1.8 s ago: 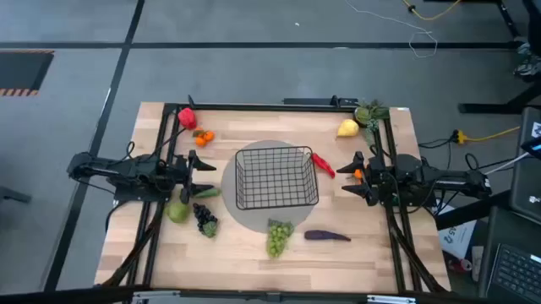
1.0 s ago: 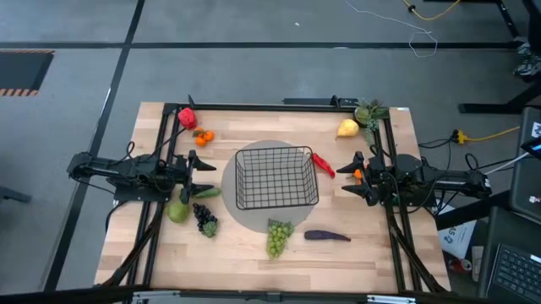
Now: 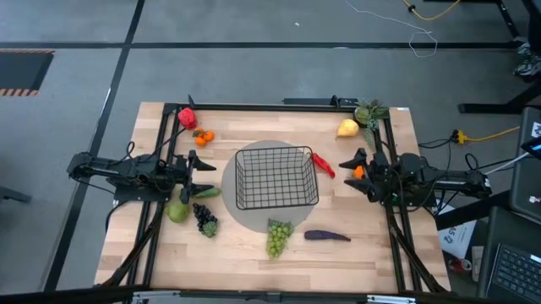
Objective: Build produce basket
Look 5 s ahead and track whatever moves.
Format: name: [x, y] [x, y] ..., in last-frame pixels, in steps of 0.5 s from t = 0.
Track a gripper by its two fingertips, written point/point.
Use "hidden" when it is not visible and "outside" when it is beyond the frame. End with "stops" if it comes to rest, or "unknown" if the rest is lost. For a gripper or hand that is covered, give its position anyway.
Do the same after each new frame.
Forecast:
robot's left gripper: [216, 170]/[214, 186] [216, 170]/[214, 186] [214, 163]/[211, 180] [191, 142]/[186, 161] [193, 143]/[190, 162] [194, 143]/[190, 162] [200, 147]/[197, 166] [201, 148]/[198, 166] stops
robot's right gripper: [344, 180]/[339, 165] [340, 174]/[338, 160] [343, 160]/[345, 145] [351, 147]/[354, 131] [355, 156]/[368, 146] [353, 167]/[362, 154] [355, 172]/[363, 159] [358, 178]/[370, 167] stops

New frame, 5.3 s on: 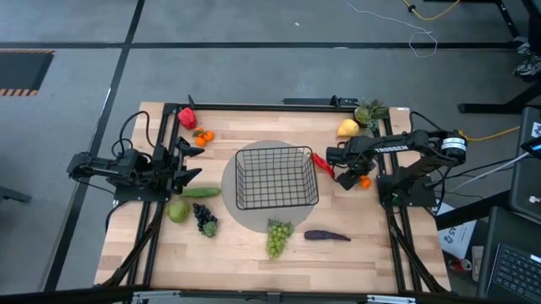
orange tangerine cluster: [362, 177] [353, 167] hidden hidden [280, 178] [269, 183] stops
robot's right gripper: [358, 179]/[364, 173] [351, 167]/[356, 161] [326, 139]/[330, 131] [285, 179]/[283, 169] [278, 181]/[277, 170] [281, 182]/[279, 168] [320, 148]/[324, 133] [341, 117]/[353, 106] [350, 118]/[364, 109] [347, 122]/[359, 112] [343, 148]/[351, 136]

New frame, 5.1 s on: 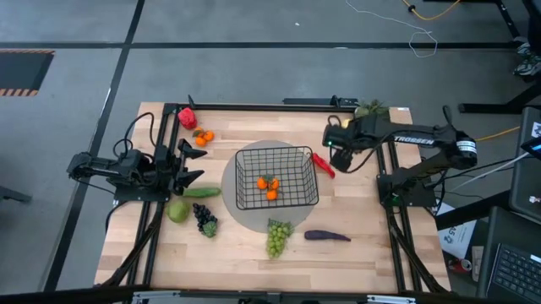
robot's right gripper: [343, 153]/[350, 142] [334, 165]/[342, 155] [326, 166]/[333, 156] [325, 175]/[331, 166] [327, 172]/[334, 166] [344, 161]/[345, 161] [349, 147]/[350, 146] [341, 130]/[342, 129] [331, 157]/[334, 146] [325, 162]/[326, 152] [326, 165]/[327, 155]

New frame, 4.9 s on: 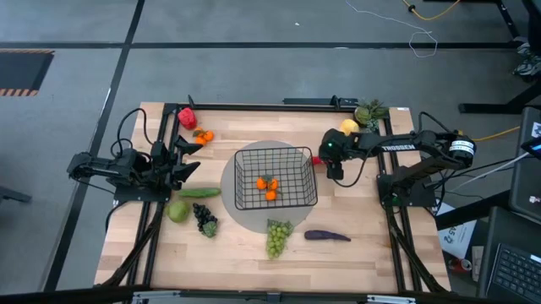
red chili pepper: [323, 160] [324, 156] [324, 117] [298, 111] [286, 138] [293, 154] [294, 154] [289, 158] [282, 170] stops
robot's right gripper: [325, 163]/[325, 153] [328, 159]/[329, 158] [330, 112]/[331, 111] [295, 112]/[296, 110] [284, 141]/[284, 140] [297, 155]/[297, 154] [294, 156]/[296, 152] [288, 160]/[290, 154] [286, 162]/[289, 151] [316, 124]/[324, 117] [314, 127]/[322, 120]

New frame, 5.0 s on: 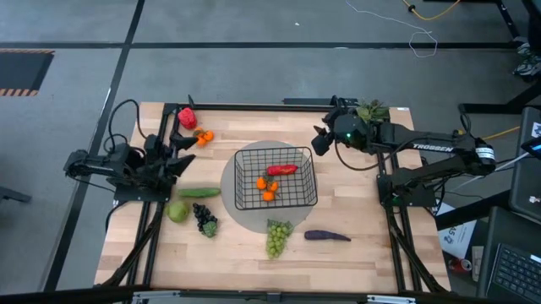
orange tangerine cluster: [202, 136] [202, 136] [202, 136] [202, 136] [202, 136] [202, 136] [202, 136] [202, 136] [205, 136] [210, 135] [215, 133]
robot's left gripper: [198, 138]/[195, 154] [193, 116]/[208, 123] [187, 118]/[203, 124] [196, 119]/[212, 124] [199, 119]/[214, 123] [200, 121]/[215, 124] [203, 126]/[218, 130] [203, 131]/[216, 134] [204, 132]/[212, 134] [206, 131]/[210, 132] [219, 129]/[219, 129]

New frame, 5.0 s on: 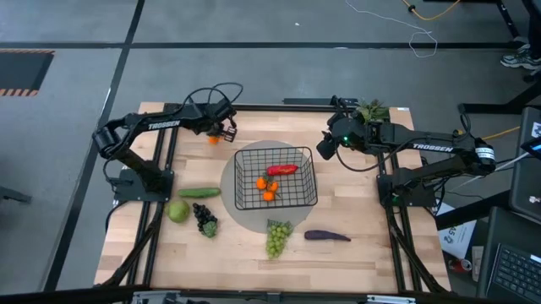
orange tangerine cluster: [215, 133] [255, 101] [277, 144] [277, 154] [278, 163] [279, 165] [281, 168] [280, 167] [280, 168] [283, 174] [287, 189]
robot's left gripper: [219, 129]/[219, 129] [254, 98]/[254, 98] [273, 139]/[273, 139] [276, 149]/[276, 149] [278, 158]/[278, 158] [281, 157]/[281, 158] [282, 162]/[282, 162] [281, 162]/[281, 162] [282, 156]/[282, 161] [281, 148]/[282, 155] [281, 149]/[281, 156]
robot's right gripper: [323, 132]/[330, 125] [323, 132]/[330, 126] [320, 134]/[327, 127] [299, 164]/[297, 154] [294, 166]/[292, 154] [288, 172]/[286, 154] [286, 172]/[284, 154] [286, 169]/[284, 157] [286, 167]/[285, 161] [292, 172]/[292, 165] [294, 173]/[295, 163]

